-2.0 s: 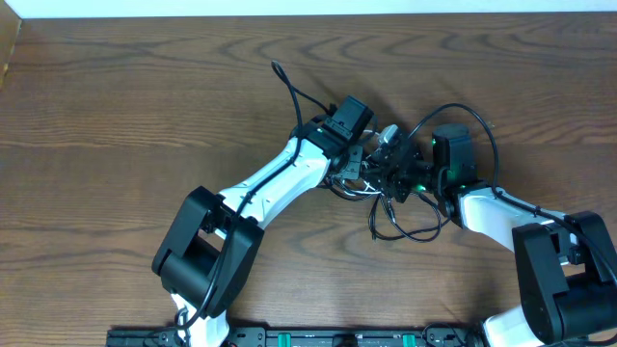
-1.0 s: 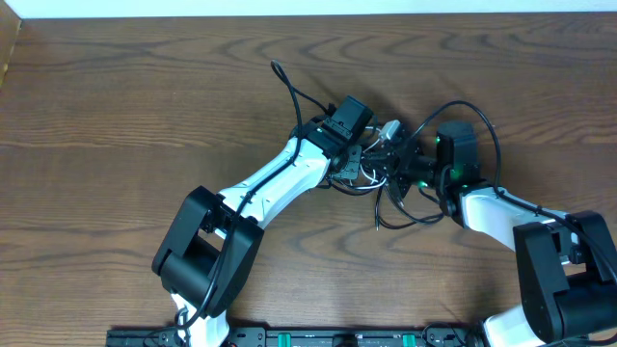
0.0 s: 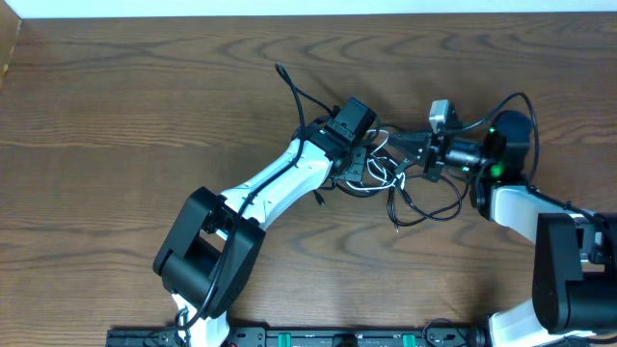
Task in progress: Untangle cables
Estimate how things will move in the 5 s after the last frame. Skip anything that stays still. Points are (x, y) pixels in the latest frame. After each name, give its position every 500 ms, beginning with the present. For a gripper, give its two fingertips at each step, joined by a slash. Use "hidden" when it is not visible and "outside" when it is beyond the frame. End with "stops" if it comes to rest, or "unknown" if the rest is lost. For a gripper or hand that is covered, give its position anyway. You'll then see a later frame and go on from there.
black cable: (401, 187) (401, 187) (399, 186) (396, 183) (398, 174) (404, 168) (411, 164) (422, 163) (425, 167) (420, 169) (415, 171)
white cable: (378, 169) (378, 169) (376, 169) (374, 167) (380, 161) (388, 158) (397, 154) (410, 150) (410, 151) (406, 151) (401, 151)
left gripper: (350, 170)/(354, 175) (350, 170)/(354, 175) (350, 169)/(354, 175) (350, 169)/(354, 174) (353, 169)/(357, 175) (356, 170)/(360, 175) (356, 170)/(360, 175) (364, 159)/(367, 166) (375, 147)/(377, 154) (379, 147)/(381, 153) (383, 146)/(385, 153)
right gripper: (389, 137)/(389, 142) (394, 139)/(391, 149) (374, 146)/(370, 162) (369, 152)/(368, 157) (376, 141)/(376, 145) (389, 134)/(389, 137) (404, 122)/(404, 126) (425, 113)/(424, 117) (427, 113)/(426, 117) (419, 113)/(419, 117) (412, 113)/(412, 117)

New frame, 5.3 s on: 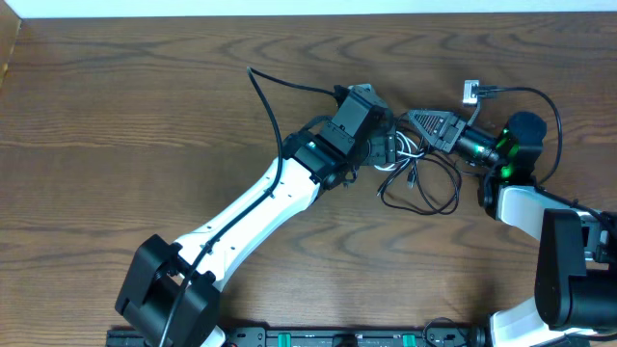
black cable: (413, 173) (403, 173) (401, 176) (394, 182) (388, 193) (384, 200) (384, 200) (386, 199) (396, 191) (403, 185) (408, 175)
white cable: (398, 151) (388, 156) (383, 163) (373, 176) (359, 186) (351, 193) (352, 193) (355, 191) (370, 181) (379, 173) (381, 166)
left gripper: (386, 146)/(388, 152) (383, 146)/(385, 152) (374, 153)/(378, 159) (362, 162)/(368, 166) (352, 165)/(357, 169) (345, 168)/(351, 172) stops
right gripper: (408, 113)/(408, 117) (399, 113)/(399, 117) (396, 118)/(396, 122) (394, 128)/(394, 132) (396, 137)/(395, 142) (392, 145)/(391, 151) (380, 153)/(378, 159) (371, 158)/(369, 164) (372, 154)/(371, 158) (378, 146)/(378, 150) (393, 126)/(392, 130)

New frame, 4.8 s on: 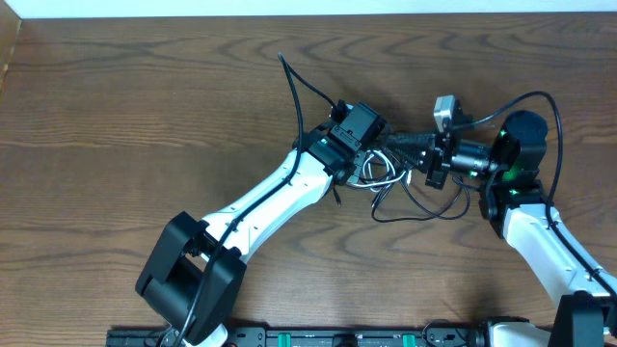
black cable: (405, 181) (412, 165) (408, 168) (402, 174) (403, 178) (404, 179) (404, 179) (401, 177) (396, 174) (387, 170) (396, 170)
white cable: (379, 170) (385, 161) (382, 156) (378, 150) (381, 152) (383, 153) (384, 153) (381, 151) (378, 148) (370, 144) (378, 142)
left gripper: (345, 168)/(351, 172) (345, 168)/(351, 172) (346, 166)/(352, 170) (348, 164)/(354, 169) (351, 159)/(356, 165) (355, 157)/(360, 163) (357, 157)/(362, 163) (359, 154)/(365, 160) (362, 150)/(368, 156) (365, 147)/(371, 152) (375, 151)/(380, 157)
right gripper: (385, 139)/(385, 143) (405, 108)/(404, 112) (400, 107)/(398, 112) (389, 113)/(388, 118) (400, 110)/(399, 116) (409, 120)/(406, 128) (404, 130)/(402, 137) (397, 126)/(395, 133) (389, 120)/(389, 126) (388, 118)/(387, 124) (392, 115)/(391, 121)

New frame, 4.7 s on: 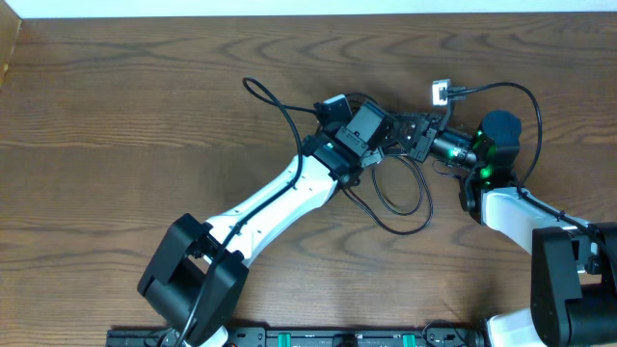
black cable: (386, 170) (403, 170) (407, 161) (411, 152) (420, 143) (429, 135) (439, 138) (470, 134) (444, 141) (446, 140) (427, 147)
white cable: (369, 144) (384, 141) (389, 138) (395, 134) (405, 134) (419, 133) (432, 139) (459, 128) (420, 120) (431, 128) (396, 141)
left gripper: (365, 146)/(371, 151) (381, 155)/(387, 161) (379, 160)/(385, 166) (378, 166)/(383, 171) (377, 168)/(383, 173) (378, 168)/(383, 173) (379, 168)/(384, 173) (379, 168)/(385, 173) (380, 168)/(386, 173) (379, 169)/(385, 174) (337, 147)/(343, 152)
right gripper: (388, 117)/(387, 122) (394, 115)/(393, 120) (405, 110)/(403, 115) (415, 105)/(413, 109) (429, 99)/(427, 102) (443, 95)/(441, 100) (461, 103)/(458, 108) (486, 100)/(482, 105) (497, 106)/(479, 145) (458, 104)/(455, 112) (442, 108)/(439, 114)

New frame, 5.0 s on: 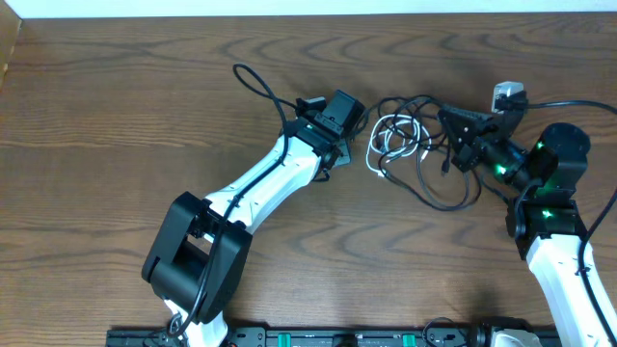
black cable: (427, 147) (423, 164) (422, 168) (422, 168) (422, 168) (421, 169) (419, 170) (419, 170) (403, 140) (398, 126) (399, 139)
white cable: (396, 141) (394, 154) (393, 156) (393, 156) (393, 156) (393, 157) (392, 157) (391, 157) (384, 137) (386, 129) (388, 142)
left gripper: (337, 147)/(343, 152) (352, 147)/(354, 154) stops
right gripper: (442, 108)/(439, 114) (424, 134)/(421, 141) (442, 130)/(441, 140) (428, 131)/(427, 143) (408, 151)/(407, 162) (389, 174)/(388, 183) (377, 185)/(376, 193) (375, 171)/(374, 178) (401, 120)/(398, 125) (431, 83)/(416, 90) (416, 92)/(410, 111)

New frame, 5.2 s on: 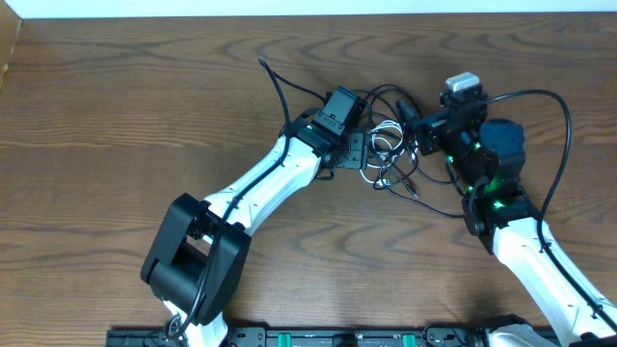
black cable: (397, 146) (397, 146) (397, 146) (398, 146) (410, 137) (422, 139) (432, 146) (442, 152) stops
white cable: (388, 148) (388, 148) (388, 148) (388, 148) (395, 144) (406, 149) (418, 157) (430, 165) stops
right gripper: (401, 101)/(405, 128) (420, 147)/(413, 173) (416, 149)/(409, 172) (413, 157)/(408, 171) (425, 148)/(420, 159) (450, 144)/(442, 157) (477, 144)/(465, 160) (504, 144)/(487, 163) (485, 113)/(471, 137) (439, 124)/(437, 148) (432, 144)/(430, 166)

